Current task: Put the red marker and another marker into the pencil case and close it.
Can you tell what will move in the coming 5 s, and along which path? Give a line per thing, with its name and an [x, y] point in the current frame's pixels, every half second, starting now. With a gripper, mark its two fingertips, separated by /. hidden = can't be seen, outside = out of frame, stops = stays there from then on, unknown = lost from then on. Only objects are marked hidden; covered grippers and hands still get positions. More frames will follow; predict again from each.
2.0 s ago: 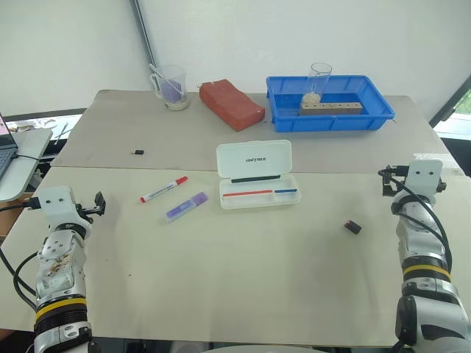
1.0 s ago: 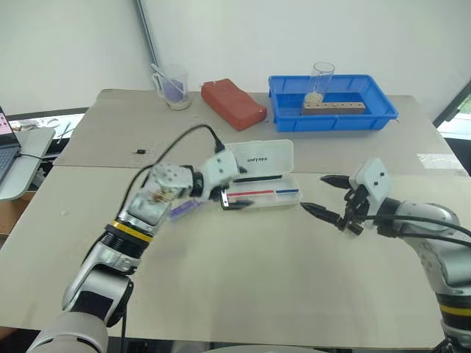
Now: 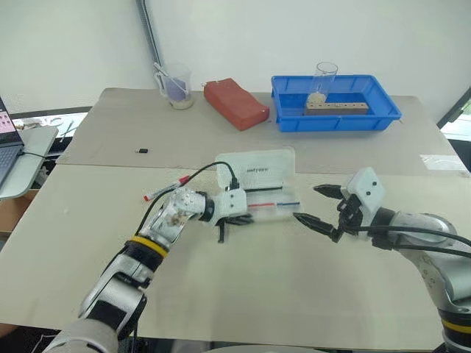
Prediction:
white translucent pencil case: [258, 187] [259, 207] [259, 211] stops
red and white marker: [167, 188] [167, 188] [167, 188] [167, 188] [167, 188] [167, 188] [158, 157] [261, 203] [258, 218] stops
left gripper: [255, 221]/[252, 215] [250, 250]/[252, 236] [248, 263]/[253, 230] [221, 201]/[208, 172] [182, 191]/[163, 172] [166, 192]/[155, 185] [155, 167]/[148, 163] [247, 209]/[245, 199] [243, 222]/[243, 212] [221, 216]/[214, 186] [186, 217]/[174, 204]
right gripper: [293, 214]/[313, 188] [288, 234]/[303, 205] [288, 232]/[301, 203] [269, 219]/[281, 186] [246, 207]/[257, 169] [230, 193]/[244, 154] [247, 193]/[261, 158] [286, 227]/[299, 194] [281, 228]/[296, 196] [265, 223]/[278, 189] [243, 221]/[252, 183]

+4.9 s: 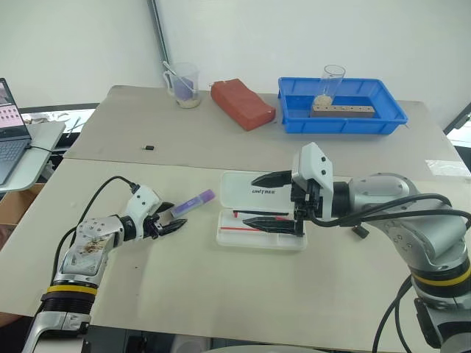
purple highlighter marker: [189, 206] [194, 204] [225, 222] [246, 235] stops
small black eraser: [355, 229] [355, 229] hidden hidden hidden [355, 229] [327, 226] [299, 223] [286, 235] [284, 240] [284, 241]
left gripper: [187, 220]/[174, 204] [188, 214]/[180, 205] [213, 230]/[209, 219] [231, 242]/[230, 228] [233, 249]/[233, 214] [263, 242]/[265, 196] [259, 248]/[261, 203] [255, 254]/[258, 209] [254, 254]/[256, 210] [244, 193]/[235, 158] [223, 163]/[218, 154]
right gripper: [242, 221]/[251, 184] [249, 222]/[258, 185] [271, 230]/[280, 195] [283, 238]/[292, 204] [289, 235]/[300, 203] [345, 243]/[358, 220] [320, 235]/[327, 220] [295, 227]/[297, 221] [284, 238]/[287, 228] [275, 224]/[284, 198] [270, 195]/[287, 164]

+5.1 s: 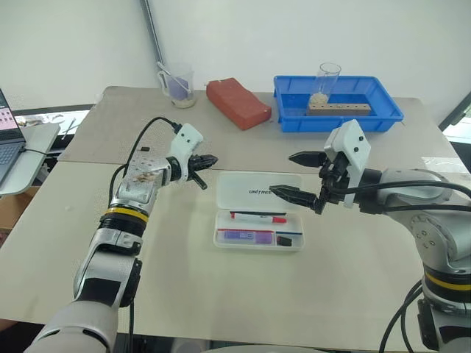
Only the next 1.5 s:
white translucent pencil case: [259, 211] [260, 218] [260, 230] [260, 231]
left gripper: [218, 160]/[216, 157] [231, 188]/[229, 184] [239, 218]/[238, 214] [241, 229]/[241, 224]
right gripper: [269, 188]/[288, 158] [275, 199]/[291, 168] [287, 226]/[298, 194] [295, 240]/[304, 209]

